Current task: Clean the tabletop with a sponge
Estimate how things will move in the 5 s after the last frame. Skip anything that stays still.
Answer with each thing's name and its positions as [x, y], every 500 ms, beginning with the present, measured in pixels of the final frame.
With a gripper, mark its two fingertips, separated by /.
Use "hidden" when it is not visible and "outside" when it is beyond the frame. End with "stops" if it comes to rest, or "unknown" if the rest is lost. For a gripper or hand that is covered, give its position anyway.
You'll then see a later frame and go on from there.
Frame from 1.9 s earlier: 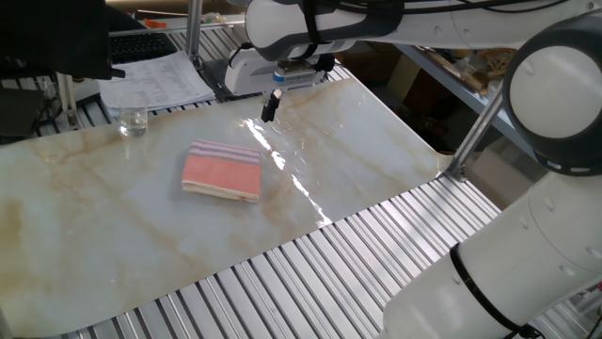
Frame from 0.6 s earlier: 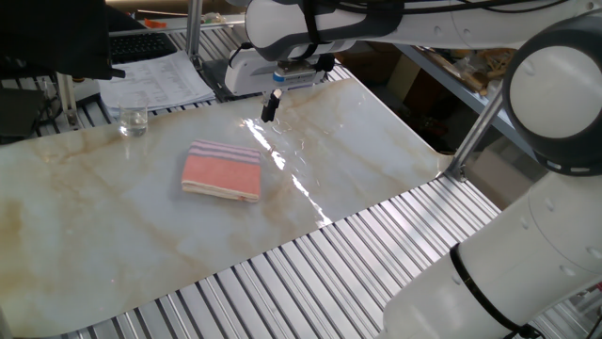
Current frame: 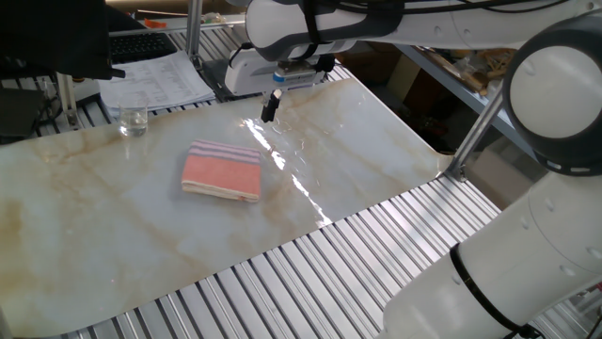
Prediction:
gripper: [267, 120]/[267, 120] [269, 120]/[269, 120] [263, 128]/[263, 128] [261, 130]/[261, 130] [257, 136]/[257, 136] [254, 137]/[254, 137] stops

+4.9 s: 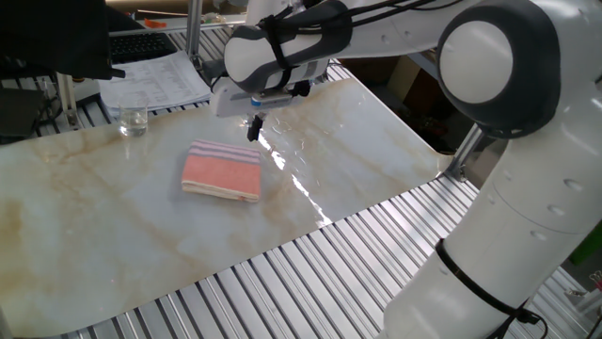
gripper: [253, 139]/[253, 139] [248, 145]/[248, 145] [244, 147]/[244, 147] [244, 145]/[244, 145] [243, 145]/[243, 145] [240, 147]/[240, 147] [237, 149]/[237, 149] [227, 154]/[227, 154] stops

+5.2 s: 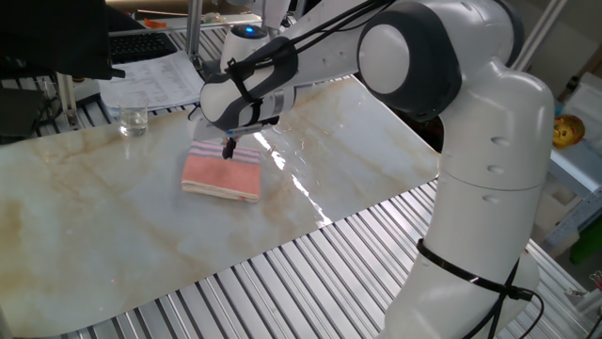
gripper: [227, 157]/[227, 157] [227, 158]/[227, 158] [227, 163]/[227, 163] [227, 163]/[227, 163] [227, 163]/[227, 163] [227, 163]/[227, 163] [242, 160]/[212, 167] [239, 161]/[209, 169] [238, 163]/[208, 171] stops

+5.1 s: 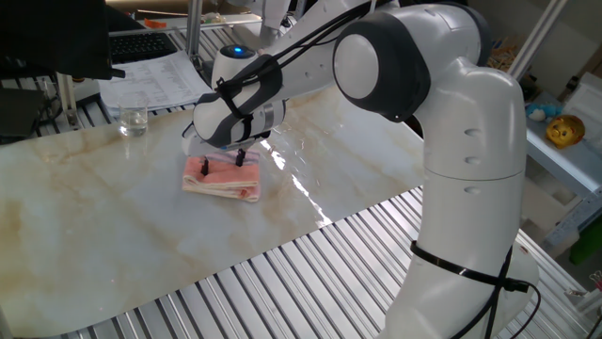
pink striped towel: [222, 171] [222, 171] [223, 171] [224, 170] [224, 170] [225, 171] [229, 168] [239, 160] [256, 153] [273, 145] [288, 135]
gripper: [237, 167]/[207, 175] [236, 166]/[207, 175] [236, 166]/[207, 175] [236, 166]/[207, 175] [226, 169]/[217, 172] [229, 168]/[219, 171] [232, 162]/[223, 165] [244, 156]/[235, 158] [264, 148]/[255, 151] [282, 138]/[273, 140] [292, 130]/[284, 132]

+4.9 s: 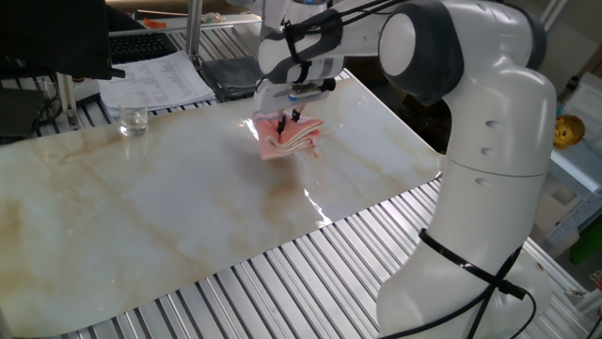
pink striped towel: [288, 134] [288, 138] [284, 145] [276, 144] [264, 142] [269, 142] [273, 142] [276, 140] [292, 136] [308, 143] [325, 150]
gripper: [291, 130]/[283, 133] [292, 134]/[283, 137] [287, 144]/[279, 146] [277, 143]/[269, 145] [264, 140]/[256, 142] [273, 141]/[265, 143] [276, 141]/[267, 143] [278, 140]/[269, 142] [296, 135]/[288, 137] [313, 136]/[305, 138] [326, 148]/[318, 150]

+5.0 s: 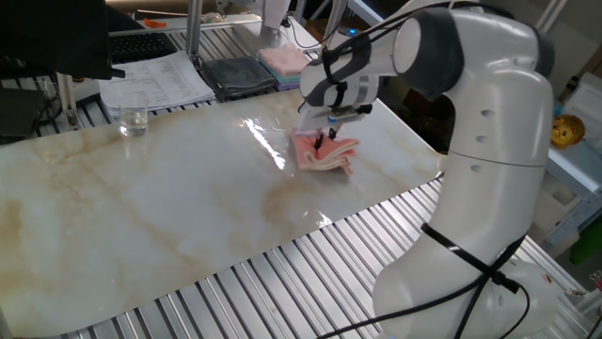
pink striped towel: [325, 150] [314, 145] [303, 140] [303, 137] [315, 133] [325, 133] [337, 134] [339, 142] [330, 150] [317, 154] [305, 155]
gripper: [326, 148]/[318, 150] [316, 152]/[308, 154] [303, 145]/[295, 147] [306, 134]/[298, 136] [321, 131]/[313, 133] [326, 132]/[319, 134] [342, 132]/[335, 134] [343, 141]/[335, 143] [333, 149]/[325, 151] [317, 155]/[308, 156] [308, 153]/[299, 154]

